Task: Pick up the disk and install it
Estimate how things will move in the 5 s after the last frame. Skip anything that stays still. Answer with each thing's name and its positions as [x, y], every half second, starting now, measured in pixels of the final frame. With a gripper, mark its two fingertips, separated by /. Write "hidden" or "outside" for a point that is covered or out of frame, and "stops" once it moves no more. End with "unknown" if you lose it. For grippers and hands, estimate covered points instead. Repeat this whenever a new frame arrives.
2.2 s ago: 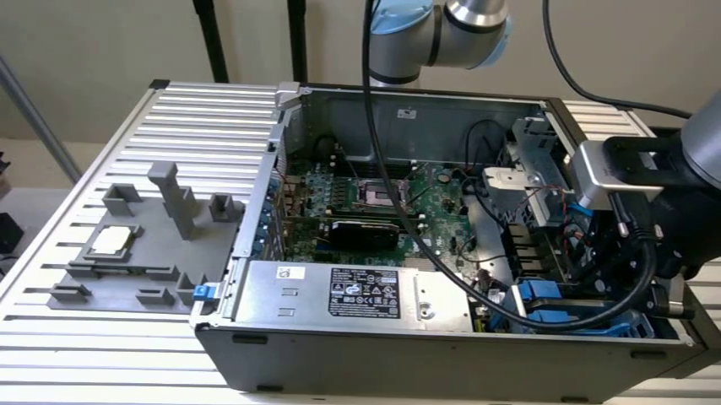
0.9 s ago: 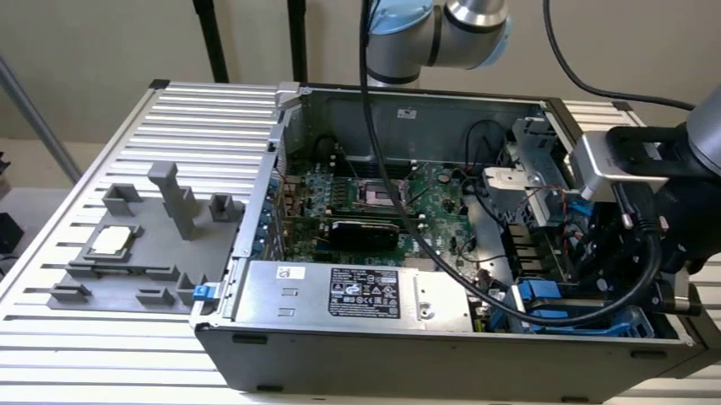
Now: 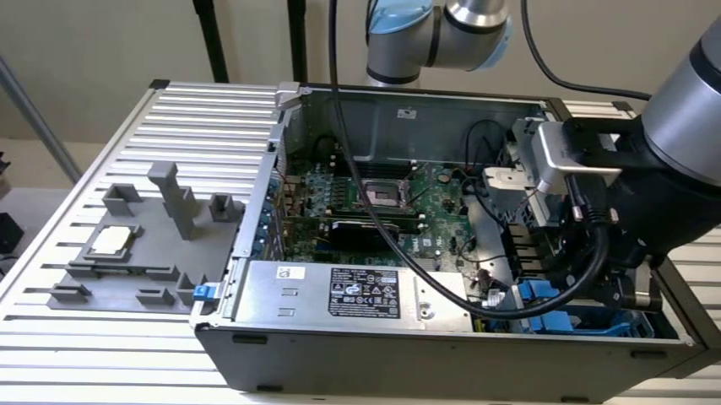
gripper: [559, 270]/[563, 285] [559, 270]/[563, 285] [559, 270]/[563, 285] [558, 268]/[562, 283] [560, 256]/[564, 270] [570, 240]/[574, 253] [585, 227]/[590, 240] [596, 226]/[601, 239] [604, 227]/[609, 241] [601, 233]/[607, 246] [597, 235]/[603, 248]

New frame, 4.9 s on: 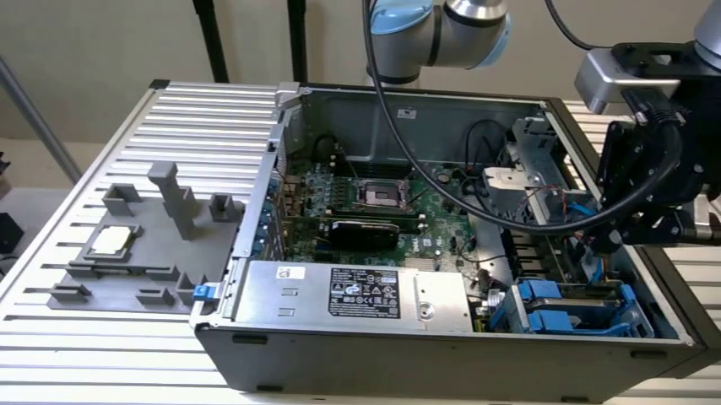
gripper: [598, 235]/[604, 248] [596, 237]/[601, 250] [596, 240]/[600, 250] [597, 244]/[599, 250] [586, 244]/[588, 249] [580, 246]/[582, 252] [582, 253]/[584, 259] [584, 258]/[587, 264] [587, 263]/[589, 269] [587, 266]/[589, 272] [586, 270]/[589, 276]

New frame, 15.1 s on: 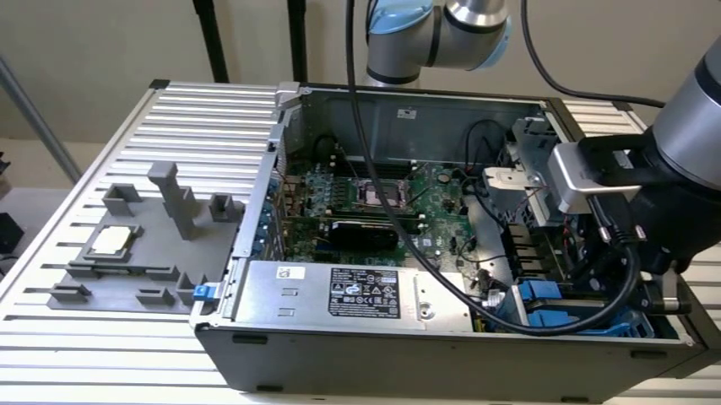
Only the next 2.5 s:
gripper: [583, 280]/[586, 286] [582, 281]/[584, 288] [581, 283]/[583, 289] [581, 277]/[586, 291] [586, 269]/[591, 284] [568, 268]/[573, 282]

